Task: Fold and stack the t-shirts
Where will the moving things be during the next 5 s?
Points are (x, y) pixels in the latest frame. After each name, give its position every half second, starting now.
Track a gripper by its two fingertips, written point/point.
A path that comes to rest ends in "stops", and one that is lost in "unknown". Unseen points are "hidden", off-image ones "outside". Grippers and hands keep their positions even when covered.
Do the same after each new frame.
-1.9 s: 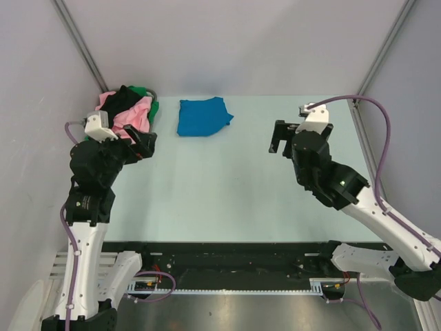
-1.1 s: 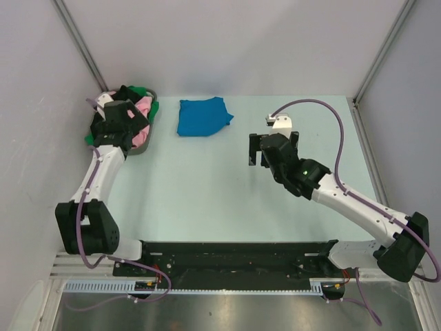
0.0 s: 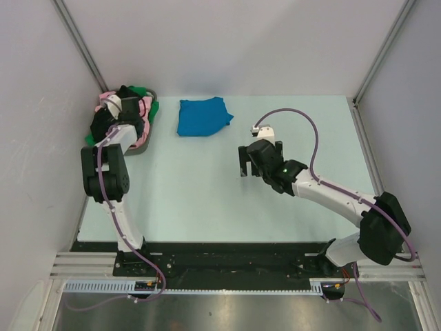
pink t-shirt: (134, 123) (134, 123) (136, 128) (231, 163) (260, 191) (267, 198) stops
black t-shirt: (112, 115) (112, 115) (114, 117) (140, 141) (141, 141) (141, 141) (141, 141) (141, 143) (141, 136) (132, 128) (129, 129)
robot's left gripper: (125, 131)/(133, 123) (129, 138)/(129, 138) (152, 120)/(152, 120) (236, 125)/(236, 125) (258, 185)/(276, 190) (199, 157)/(221, 155) (150, 171)/(173, 161) (162, 167)/(164, 166) (156, 130)/(156, 130) (116, 96)/(116, 96) (119, 114)/(119, 114)
robot's right gripper: (245, 165)/(269, 161) (241, 167)/(264, 163) (244, 167)/(270, 165) (286, 152)/(313, 159) (289, 157)/(316, 164) (271, 171)/(298, 171) (262, 175)/(289, 174) (266, 179)/(292, 178) (268, 179)/(294, 179) (263, 180)/(289, 179) (254, 183)/(279, 180)

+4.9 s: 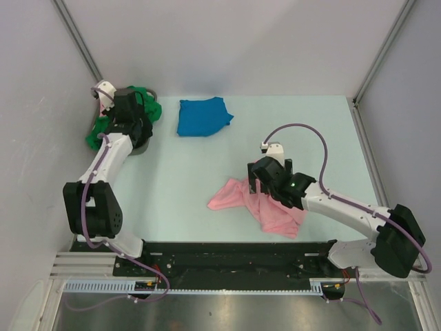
black t-shirt: (130, 129) (126, 132) (123, 124) (127, 132) (132, 135) (131, 139) (125, 137) (120, 126) (117, 119) (118, 123) (118, 123)
robot's left gripper: (119, 114)/(119, 114) (116, 118)/(116, 118) (98, 122)/(114, 107) (109, 148)/(124, 131) (111, 146)/(128, 128) (137, 139)/(155, 127) (130, 131)/(130, 131) (109, 110)/(109, 110) (100, 119)/(113, 102) (106, 135)/(117, 116) (137, 141)/(153, 126)
robot's right gripper: (255, 182)/(279, 180) (250, 185)/(273, 182) (248, 189)/(271, 184) (242, 189)/(266, 184) (243, 194)/(268, 188) (244, 195)/(268, 188) (241, 194)/(264, 188) (236, 193)/(259, 186) (230, 194)/(252, 186) (222, 203)/(244, 193) (223, 195)/(246, 185)

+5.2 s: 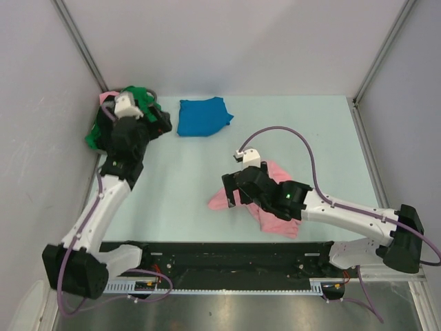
pink t-shirt: (267, 198) (267, 198) (267, 198) (267, 198) (267, 198) (267, 198) (267, 198) (267, 198) (267, 198) (265, 168) (263, 151)
robot's left gripper: (146, 122)/(168, 113) (154, 67)/(178, 65) (126, 58)/(149, 53) (121, 74)/(143, 67) (104, 76)/(126, 66) (116, 85)/(138, 78) (147, 125)/(169, 122) (153, 152)/(173, 149) (157, 161)/(176, 159) (157, 158)/(177, 159) (168, 159)/(185, 160)
robot's right gripper: (227, 193)/(251, 184) (232, 197)/(256, 188) (230, 210)/(252, 199) (228, 212)/(250, 201) (227, 215)/(249, 203) (235, 199)/(259, 190) (225, 205)/(247, 195) (205, 211)/(224, 199) (211, 194)/(211, 194) (242, 89)/(242, 89) (340, 134)/(341, 134)

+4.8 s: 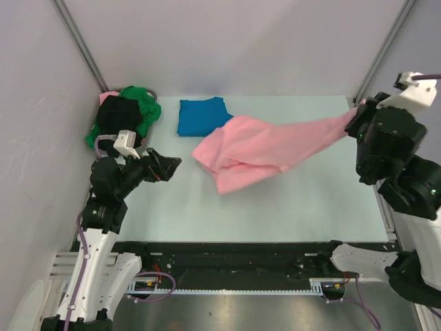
pink t-shirt: (263, 148) (264, 160) (265, 173) (265, 181) stops
robot's left gripper: (161, 157)/(180, 158) (183, 168)/(201, 170) (164, 156)/(184, 149) (162, 169)/(178, 157) (164, 174)/(179, 162) (166, 174)/(181, 163) (166, 174)/(181, 163) (173, 175)/(186, 165) (193, 158)/(202, 153) (191, 159)/(197, 157) (197, 159)/(203, 159)
robot's right gripper: (358, 105)/(358, 105) (302, 150)/(331, 156) (227, 174)/(247, 168) (207, 159)/(219, 154) (207, 167)/(217, 163) (208, 167)/(214, 164) (212, 166)/(212, 165) (218, 163)/(218, 163) (250, 126)/(250, 126) (258, 134)/(258, 134) (259, 133)/(259, 133)

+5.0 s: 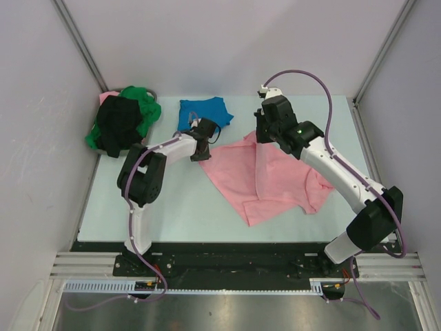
pink t-shirt: (265, 178) (265, 174) (253, 158) (280, 195) (229, 235) (234, 215) (236, 186) (240, 159) (240, 163) stops
robot's left gripper: (198, 159)/(202, 159) (199, 157)/(199, 157) (177, 113)/(177, 113) (130, 137)/(130, 137) (178, 134)/(178, 134) (175, 158)/(175, 158) (169, 122)/(169, 122) (168, 114)/(168, 114) (155, 114)/(170, 101) (156, 136)/(175, 123) (178, 178)/(197, 173)
robot's right gripper: (258, 133)/(259, 133) (273, 124)/(273, 124) (307, 111)/(307, 111) (388, 150)/(388, 150) (301, 125)/(301, 125) (304, 138)/(304, 138) (296, 109)/(296, 109) (288, 86)/(288, 86) (271, 91)/(287, 100) (274, 105)/(295, 113) (266, 163)/(289, 165)

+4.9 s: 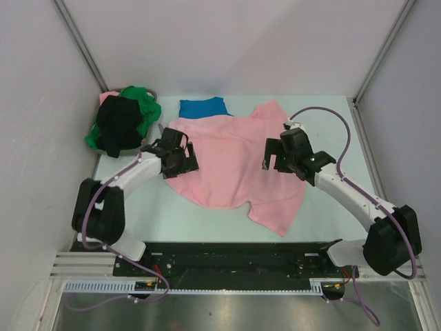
robot's left gripper: (177, 175)/(196, 169) (181, 182)/(191, 180) (180, 180)/(191, 178) (187, 179)/(187, 179) (174, 192)/(177, 191) (175, 191)/(176, 190) (188, 175)/(188, 175) (188, 181)/(188, 181) (175, 190)/(175, 190) (166, 195)/(166, 195) (186, 175)/(186, 175)
robot's right gripper: (264, 163)/(288, 165) (268, 168)/(291, 170) (269, 173)/(292, 176) (270, 176)/(292, 179) (265, 179)/(287, 181) (265, 183)/(287, 184) (266, 187)/(287, 188) (265, 190)/(286, 191) stops

